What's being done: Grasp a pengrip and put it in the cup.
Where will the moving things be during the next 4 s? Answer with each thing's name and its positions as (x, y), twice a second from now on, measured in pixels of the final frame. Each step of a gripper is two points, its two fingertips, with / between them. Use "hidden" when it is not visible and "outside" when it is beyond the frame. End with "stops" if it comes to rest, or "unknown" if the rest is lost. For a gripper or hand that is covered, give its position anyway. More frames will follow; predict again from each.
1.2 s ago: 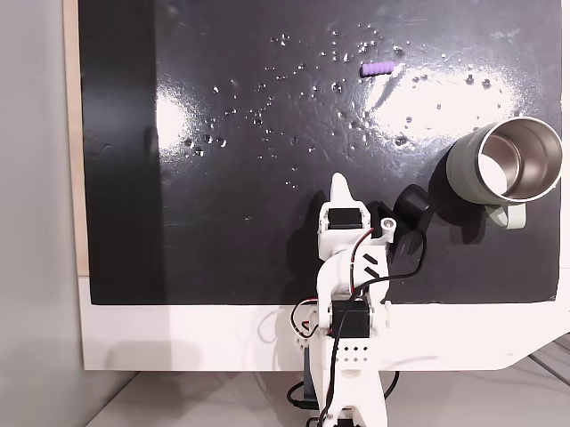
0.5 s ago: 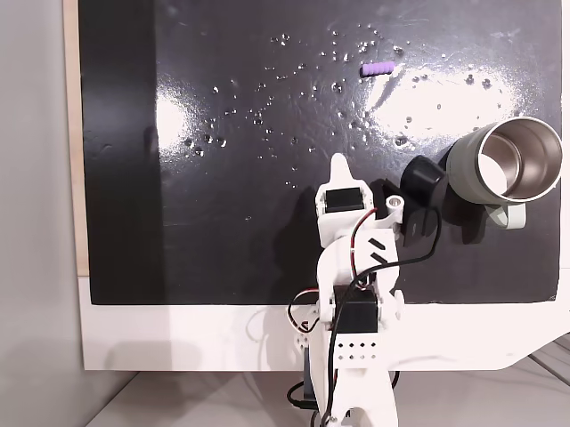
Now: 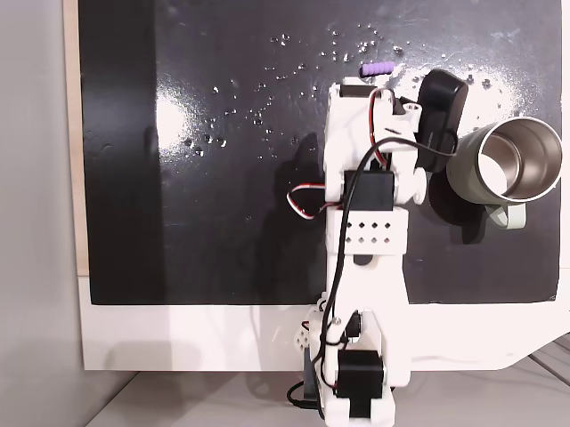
purple pen grip: (378, 68) hidden hidden hidden hidden hidden (427, 67) (513, 137) (528, 176)
gripper: (347, 93)/(347, 93) (352, 89)/(353, 81) (367, 79)/(372, 55) (367, 85)/(372, 62) (376, 91)/(376, 89) (379, 75)/(379, 75) (435, 82)/(435, 82) (515, 154)/(515, 153) (527, 186)/(527, 186)

